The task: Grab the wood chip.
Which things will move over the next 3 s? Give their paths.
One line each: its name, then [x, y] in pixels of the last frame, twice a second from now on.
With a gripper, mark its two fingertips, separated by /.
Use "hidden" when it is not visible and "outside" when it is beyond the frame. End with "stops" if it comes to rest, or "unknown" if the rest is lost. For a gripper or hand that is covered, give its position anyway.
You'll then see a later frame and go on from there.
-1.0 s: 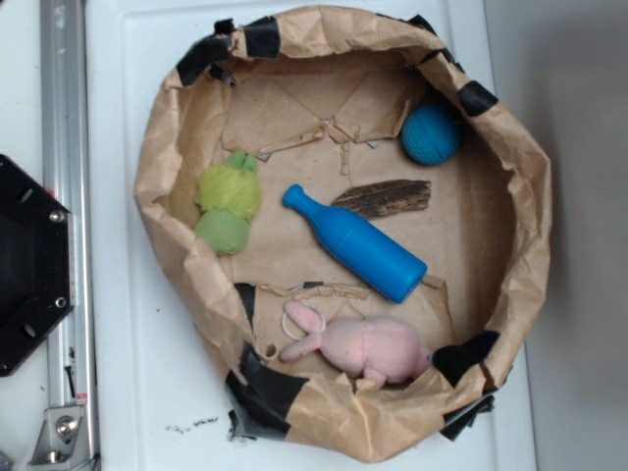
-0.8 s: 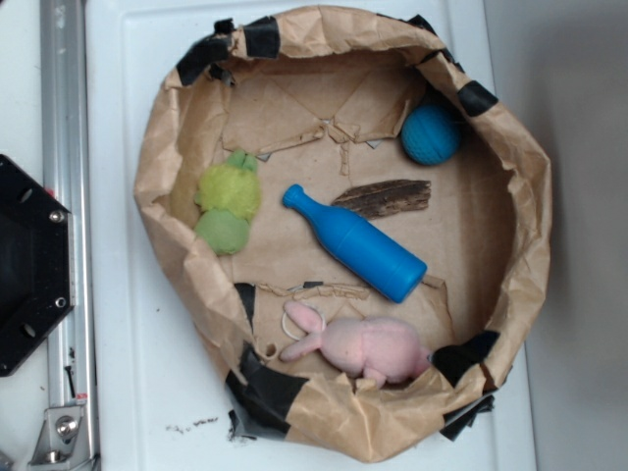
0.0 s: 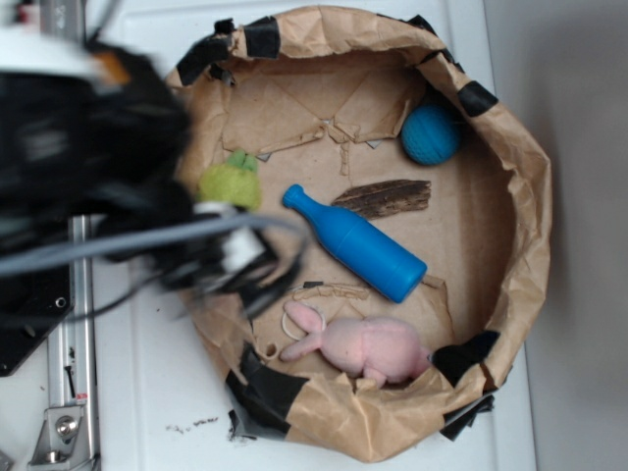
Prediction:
blue plastic bottle: [361, 247] [359, 249] [348, 260] [357, 254] [356, 255] hidden hidden
black robot gripper: [218, 263]/[177, 167] [341, 241]/[300, 153] [386, 241]/[351, 157] [397, 235]/[365, 157] [397, 225]/[373, 162] [396, 219]/[379, 167] [397, 216]/[383, 167]

